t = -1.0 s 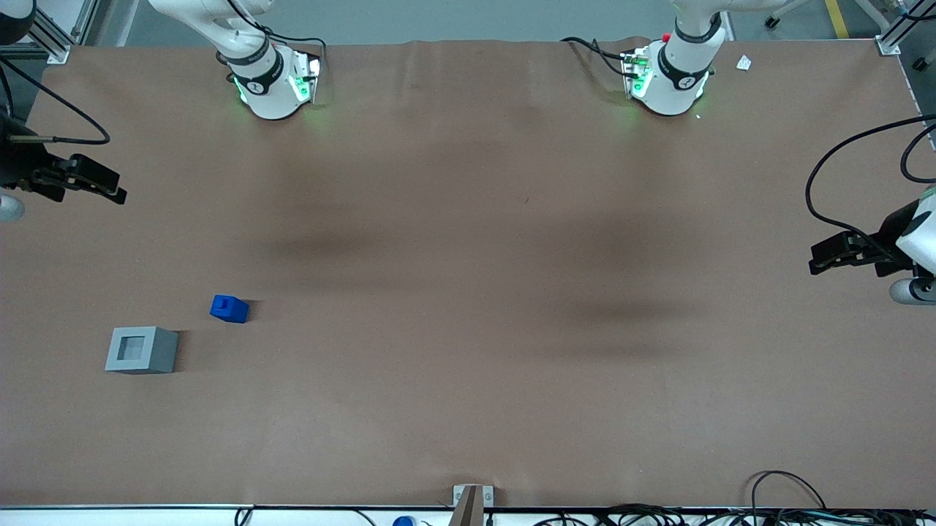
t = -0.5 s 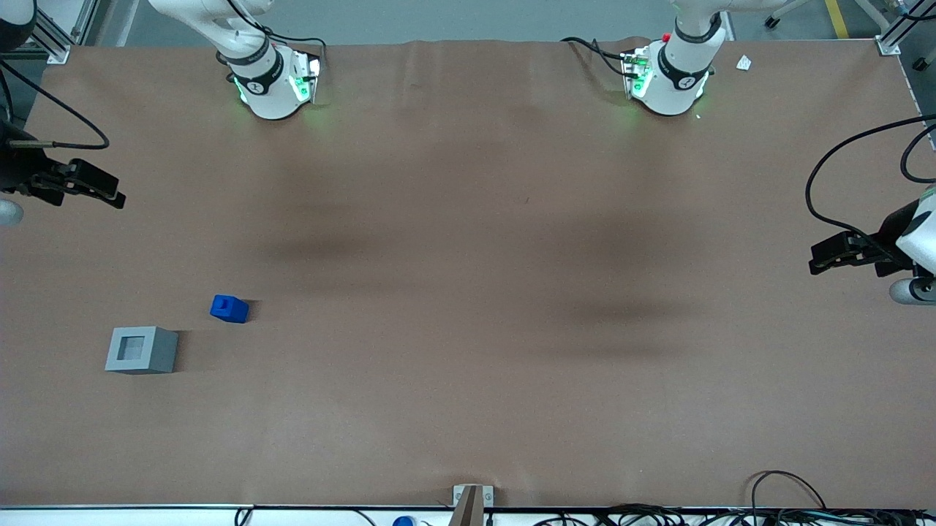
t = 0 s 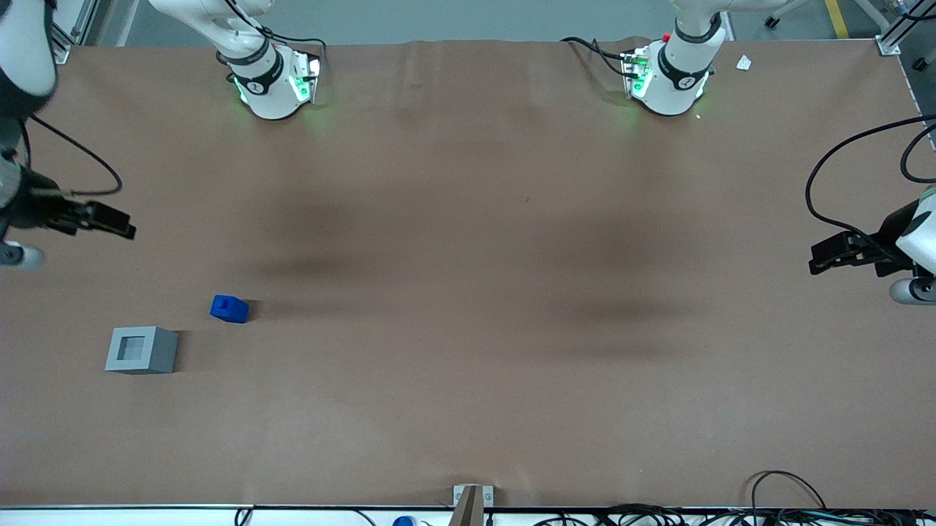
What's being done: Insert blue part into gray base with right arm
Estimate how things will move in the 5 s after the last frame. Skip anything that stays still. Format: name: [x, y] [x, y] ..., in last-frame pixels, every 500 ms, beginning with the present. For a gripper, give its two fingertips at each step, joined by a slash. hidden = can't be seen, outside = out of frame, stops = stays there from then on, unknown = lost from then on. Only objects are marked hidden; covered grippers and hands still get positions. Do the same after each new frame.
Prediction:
blue block part: [230, 308] [230, 308] [230, 308] [230, 308] [228, 309] [216, 315] [203, 320] [157, 325] [131, 341] [121, 350] [120, 349]
left gripper: [133, 238]/[136, 229] [178, 295]/[181, 288] [213, 311]/[214, 302] [233, 314]/[234, 305] [240, 315]/[240, 306] [226, 320]/[226, 311] [212, 325]/[212, 316] [165, 328]/[165, 320] [138, 344]/[138, 335] [127, 353]/[127, 344] [126, 352]/[126, 344]

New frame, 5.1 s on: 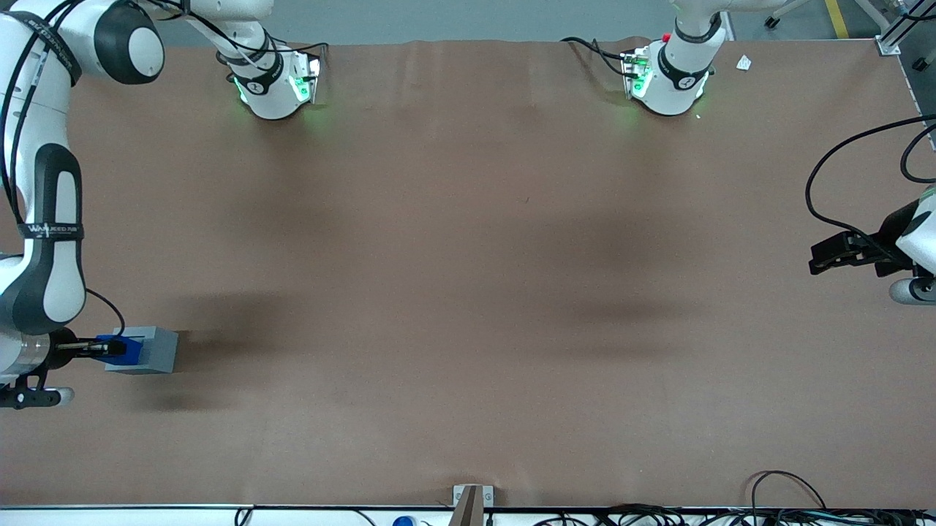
left gripper: [126, 352]/[126, 343] [123, 351]/[123, 342] [124, 351]/[124, 342] [124, 351]/[124, 342] [127, 349]/[127, 341] [127, 349]/[127, 340] [128, 349]/[128, 340] [130, 349]/[130, 340] [136, 350]/[136, 340] [133, 342]/[134, 331] [119, 301]/[120, 291]

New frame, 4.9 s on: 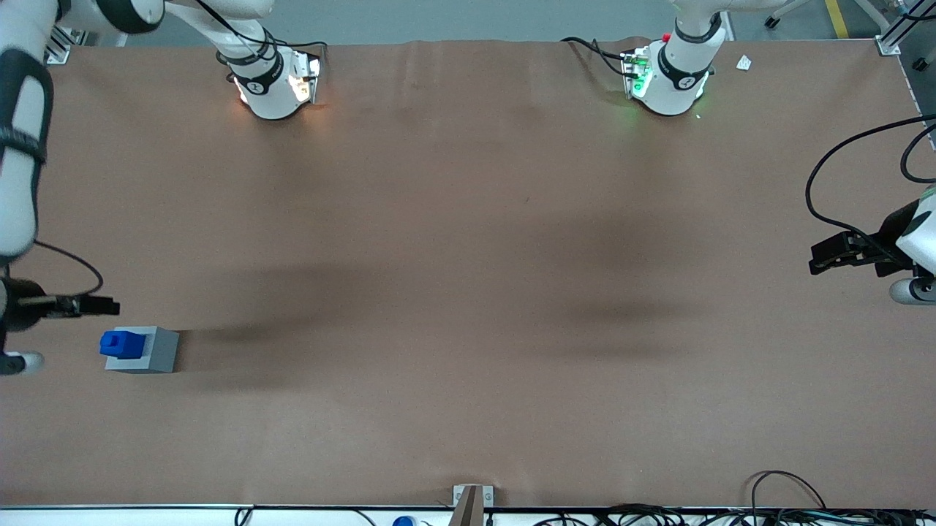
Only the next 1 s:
left gripper: [118, 314]/[120, 304] [120, 252]/[121, 241] [121, 199]/[124, 189]

